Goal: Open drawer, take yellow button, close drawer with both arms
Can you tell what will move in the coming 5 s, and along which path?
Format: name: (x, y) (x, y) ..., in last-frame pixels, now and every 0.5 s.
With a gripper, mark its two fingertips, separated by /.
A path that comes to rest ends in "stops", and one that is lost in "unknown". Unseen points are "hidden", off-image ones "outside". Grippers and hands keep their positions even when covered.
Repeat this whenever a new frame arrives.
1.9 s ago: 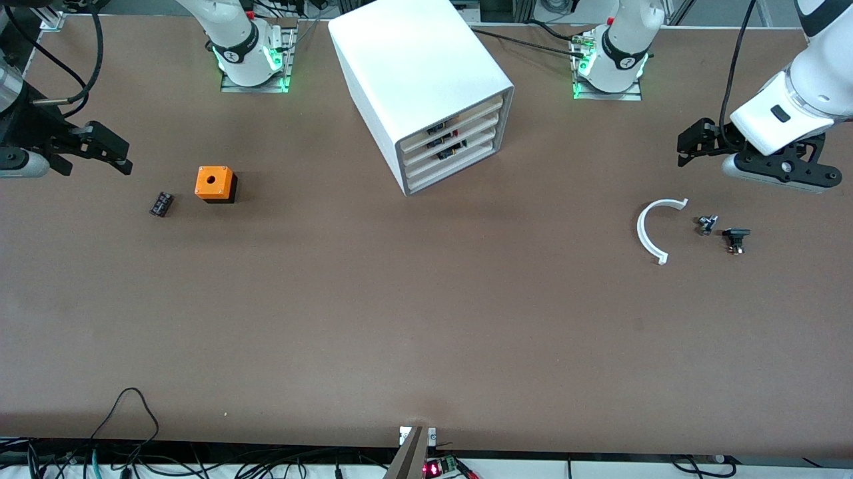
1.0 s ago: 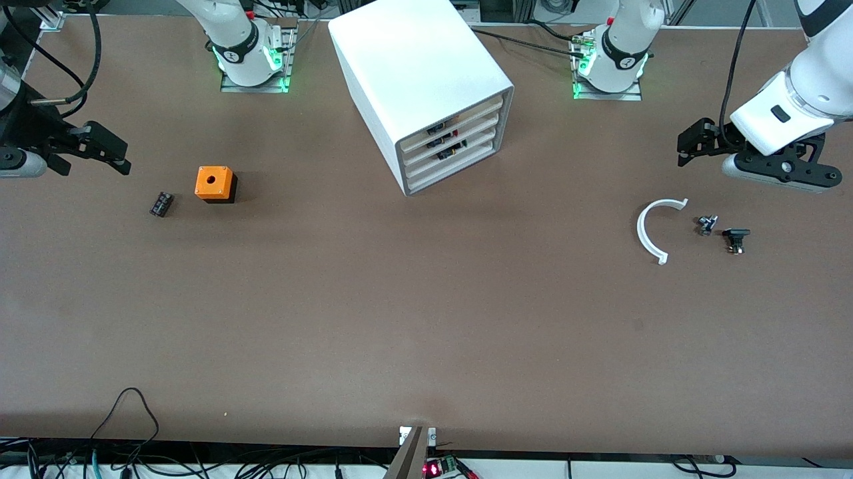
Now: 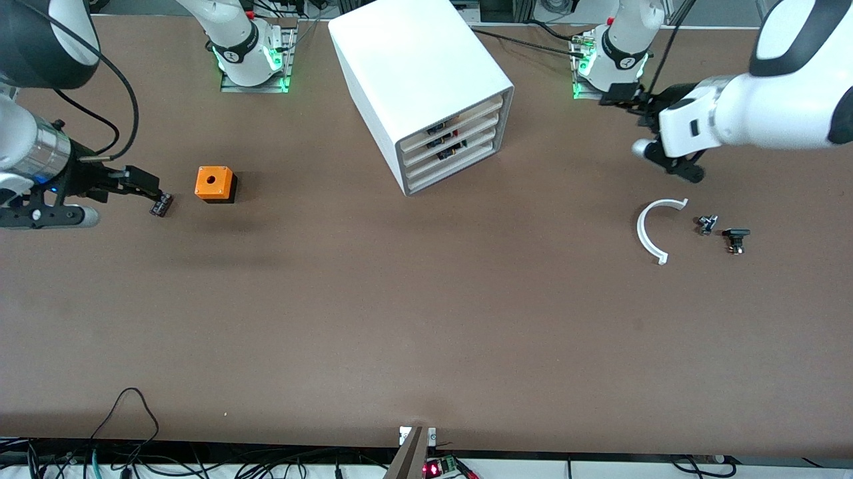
white top drawer: (428, 88) (428, 88) (428, 88) (428, 88) (428, 88) (428, 88) (432, 94) (455, 126) (470, 147) stops
yellow button with black body: hidden hidden hidden hidden hidden hidden hidden (469, 160) (484, 183) stops
robot's left gripper: (605, 99)/(640, 119) (527, 113)/(550, 138) (506, 127)/(514, 146) (491, 120)/(496, 135) (473, 115)/(478, 129) (466, 110)/(468, 117) (468, 115)/(468, 117) (495, 153)/(496, 156) (511, 177)/(513, 181) (540, 181)/(551, 198) (595, 201)/(628, 216)
robot's right gripper: (107, 197)/(156, 196) (127, 209)/(173, 208) (140, 223)/(184, 222) (163, 229)/(205, 230) (197, 221)/(239, 232) (225, 222)/(264, 241) (258, 221)/(293, 246) (304, 221)/(335, 251) (357, 208)/(382, 242) (411, 191)/(431, 226) (464, 175)/(483, 208)

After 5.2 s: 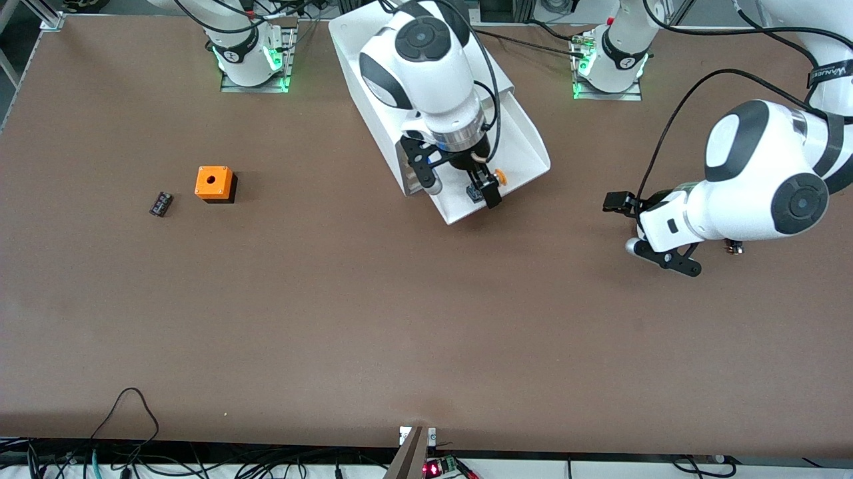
white top drawer: (472, 150) (472, 150) (472, 150) (472, 150) (472, 150) (472, 150) (472, 150) (472, 150) (450, 121) (438, 103) (430, 91)
yellow button with black body: (485, 186) (485, 186) (485, 183) (484, 179) (473, 180) (418, 209) (337, 243) (260, 266) (215, 283) (211, 286) (209, 287)
robot's left gripper: (606, 207)/(644, 223) (628, 230)/(672, 247) (623, 240)/(665, 256) (621, 243)/(666, 253) (619, 243)/(663, 253) (590, 242)/(633, 239) (532, 243)/(568, 228) (492, 215)/(526, 198) (462, 183)/(499, 169) (446, 159)/(483, 147) (440, 147)/(475, 134)
robot's right gripper: (474, 172)/(492, 205) (475, 173)/(495, 203) (475, 177)/(492, 200) (478, 182)/(488, 195) (471, 174)/(484, 187) (411, 208)/(426, 220) (327, 245)/(345, 253) (251, 269)/(269, 274) (208, 287)/(225, 288) (198, 292)/(214, 292) (202, 289)/(217, 290)

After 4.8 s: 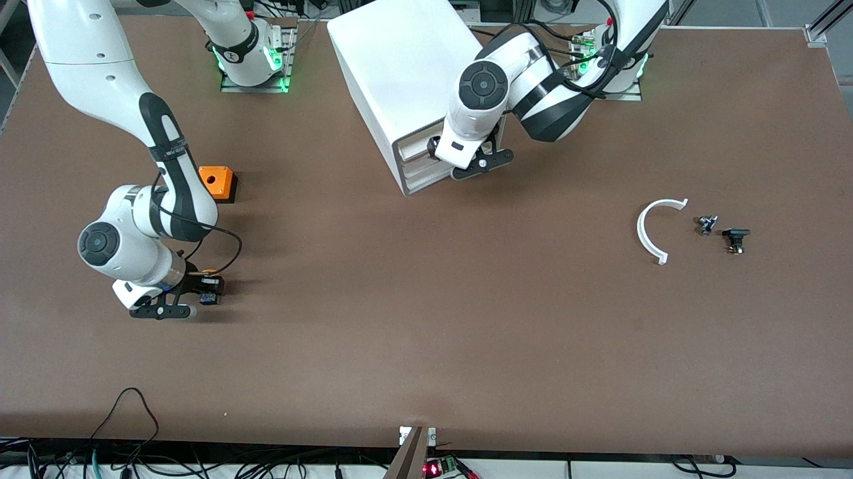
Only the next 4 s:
robot's left gripper: (441, 151)/(477, 138) (438, 142)/(473, 129) (439, 142)/(475, 130) (469, 164)/(508, 153) (515, 184)/(560, 175) (596, 205)/(646, 209) (667, 192)/(719, 202) (694, 175)/(748, 182) (706, 169)/(759, 175)
robot's right gripper: (202, 291)/(217, 291) (199, 288)/(214, 289) (188, 291)/(215, 293) (175, 291)/(210, 293) (144, 275)/(184, 277) (115, 232)/(159, 237) (84, 181)/(132, 186) (64, 151)/(114, 159) (68, 141)/(118, 148)

